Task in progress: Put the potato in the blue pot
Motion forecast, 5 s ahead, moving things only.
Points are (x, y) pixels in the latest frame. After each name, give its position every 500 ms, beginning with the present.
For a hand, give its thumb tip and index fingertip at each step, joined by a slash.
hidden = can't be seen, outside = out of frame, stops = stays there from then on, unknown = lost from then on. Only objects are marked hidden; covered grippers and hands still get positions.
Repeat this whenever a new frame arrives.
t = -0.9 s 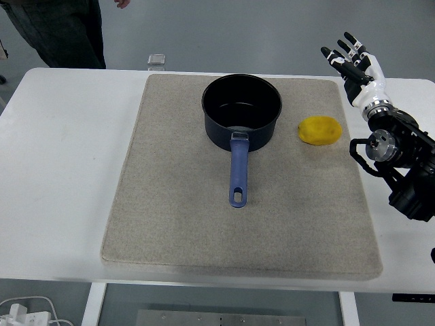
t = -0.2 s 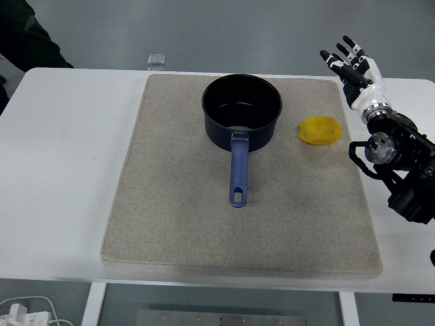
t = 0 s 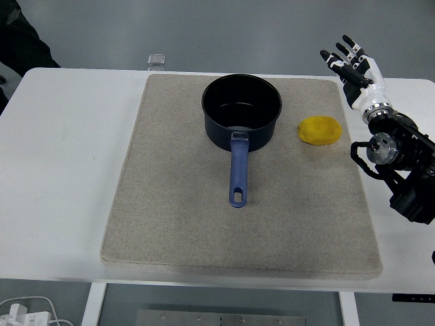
black and white five-fingered robot hand: (322, 52)/(344, 37) (332, 60)/(353, 40) (320, 92)/(332, 56) (313, 123)/(314, 79) (313, 136)/(309, 92) (322, 141)/(321, 98) (322, 141)/(321, 98) (313, 141)/(313, 100) (308, 139)/(306, 105) (305, 138)/(301, 113) (304, 138)/(301, 120)

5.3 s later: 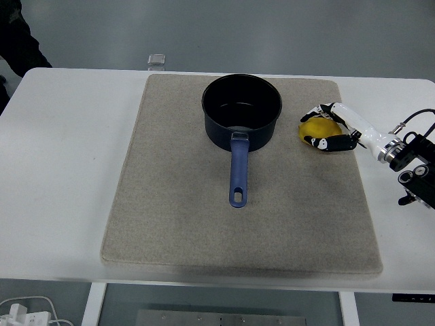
yellow potato: (320, 131) (319, 132) (322, 117) (315, 84) (286, 71) (254, 86) (242, 92) (241, 97) (239, 109) (236, 126) (236, 126)
black and white five-fingered robot hand: (304, 138)/(301, 120) (302, 139)/(298, 122) (305, 124)/(303, 106) (297, 90)/(294, 72) (268, 79)/(264, 60) (236, 94)/(232, 75) (225, 100)/(222, 80) (224, 104)/(221, 84) (228, 102)/(228, 72) (234, 95)/(238, 49) (311, 31)/(332, 11)

